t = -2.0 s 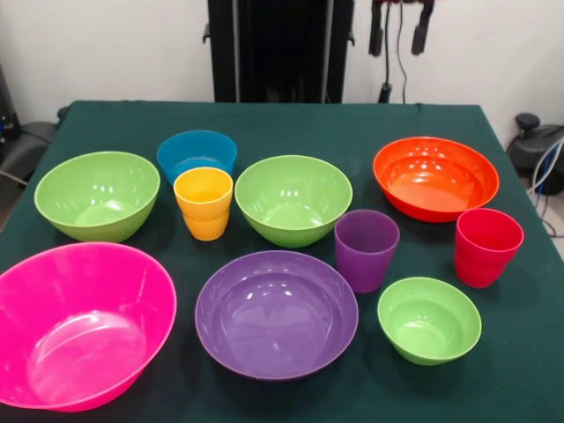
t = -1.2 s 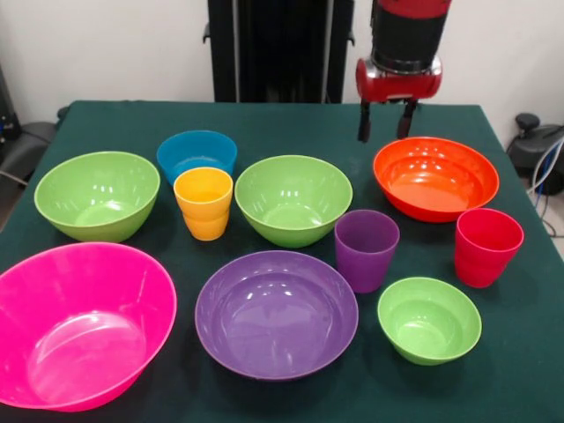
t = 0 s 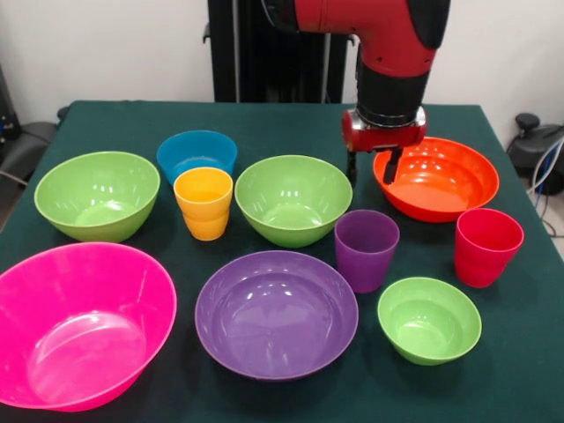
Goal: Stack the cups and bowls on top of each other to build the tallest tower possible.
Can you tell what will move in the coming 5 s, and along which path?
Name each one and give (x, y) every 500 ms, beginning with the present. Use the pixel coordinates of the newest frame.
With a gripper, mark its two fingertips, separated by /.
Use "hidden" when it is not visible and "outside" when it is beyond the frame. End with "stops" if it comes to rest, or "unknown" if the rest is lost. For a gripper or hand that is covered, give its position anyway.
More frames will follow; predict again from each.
purple cup: (366, 249) (366, 249) (366, 249) (366, 249) (366, 249) (366, 249) (367, 248) (369, 244) (360, 227) (362, 235) (373, 203)
large green bowl: (293, 200) (286, 204) (286, 204) (286, 204) (286, 204) (286, 204) (286, 204) (286, 204) (274, 199) stops
yellow cup: (204, 203) (200, 201) (200, 201) (200, 201) (200, 201) (200, 201) (200, 201) (200, 201) (189, 199) stops
gripper: (387, 181)/(360, 183) (386, 197)/(358, 200) (397, 201)/(368, 204) (422, 194)/(393, 198) (439, 192)/(407, 195) (433, 208)/(399, 211) (423, 218)/(391, 221) (413, 227)/(383, 230) (392, 231)/(386, 231) (386, 229)/(386, 229) (401, 196)/(401, 196)

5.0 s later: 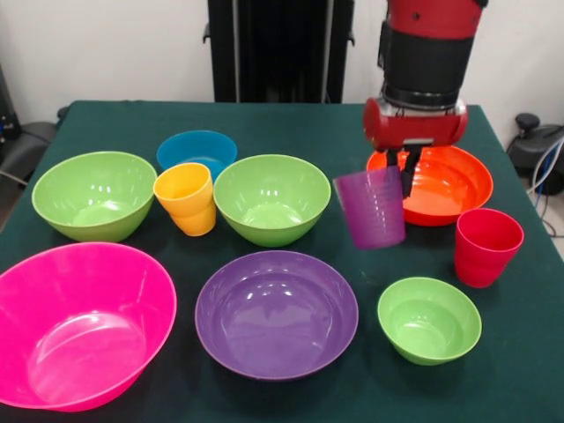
purple cup: (372, 207) (384, 179) (382, 187) (356, 210) (352, 195) stops
gripper: (399, 200)/(399, 200) (412, 170)/(412, 170) (418, 166)/(411, 166) (426, 164)/(393, 165) (424, 164)/(391, 165) (424, 164)/(391, 165) (418, 166)/(386, 167) (381, 174)/(352, 172) (361, 171)/(334, 165) (358, 173)/(332, 165) (367, 166)/(340, 159)

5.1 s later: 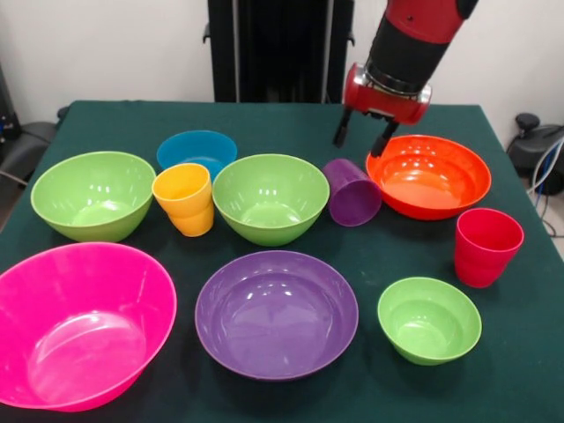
gripper: (371, 159)/(343, 151) (377, 142)/(348, 133) (381, 157)/(351, 148) (379, 181)/(348, 172) (367, 190)/(340, 180) (378, 178)/(350, 168) (378, 173)/(350, 162) (376, 166)/(346, 153) (378, 176)/(347, 164) (376, 187)/(345, 175) (367, 189)/(338, 177)

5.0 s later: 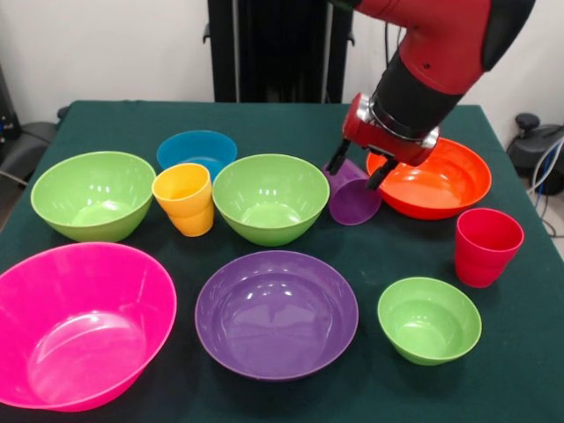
purple cup: (352, 191) (352, 191) (352, 191) (356, 193) (362, 196) stops
large green bowl: (271, 199) (271, 199) (271, 199) (277, 194) (283, 189) (278, 187) (273, 186) (271, 188) (268, 192) stops
gripper: (367, 189)/(338, 177) (363, 193)/(336, 182) (362, 194)/(335, 183) (355, 201)/(337, 193) (346, 207)/(346, 207) (358, 215)/(334, 204) (359, 215)/(333, 204) (365, 204)/(339, 193) (378, 189)/(351, 178) (374, 191)/(347, 179) (369, 196)/(343, 184)

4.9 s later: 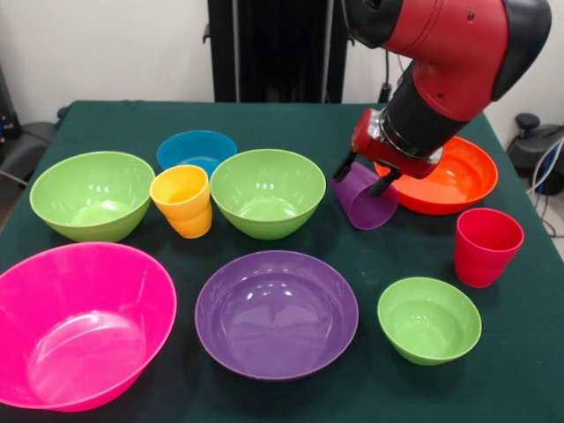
purple cup: (365, 197) (364, 195) (361, 190) (375, 187) (381, 188) (371, 182) (379, 194) (460, 175) (468, 168) (468, 166) (461, 166)
orange bowl: (435, 174) (435, 174) (435, 174) (445, 164) stops
red cup: (486, 247) (486, 247) (486, 247) (486, 247) (486, 247) (486, 247) (486, 247) (491, 245) (495, 243) stops
gripper: (370, 195)/(344, 184) (368, 195)/(342, 184) (370, 191)/(344, 180) (363, 184)/(363, 184) (367, 178)/(367, 178) (356, 160)/(356, 160) (342, 167)/(342, 167) (426, 158)/(426, 158) (449, 155)/(449, 155) (448, 147)/(448, 147) (443, 148)/(443, 148)

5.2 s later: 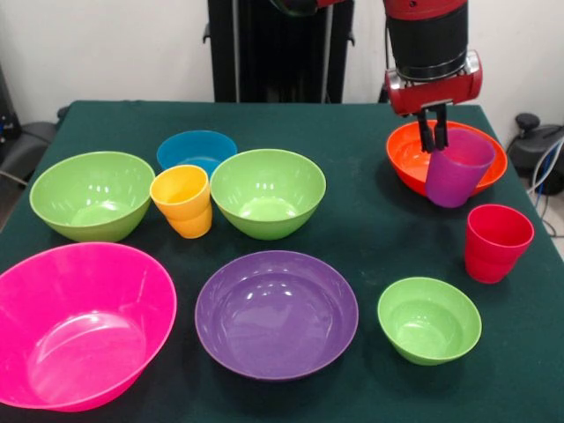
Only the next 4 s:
purple cup: (458, 167) (448, 172) (436, 180) (420, 189) (406, 198) stops
gripper: (439, 150)/(439, 150) (430, 155)/(430, 155) (417, 163)/(417, 163) (402, 173)/(402, 173) (386, 183)/(386, 183) (390, 184)/(378, 186) (400, 183)/(369, 188) (401, 173)/(369, 179) (403, 151)/(369, 156)

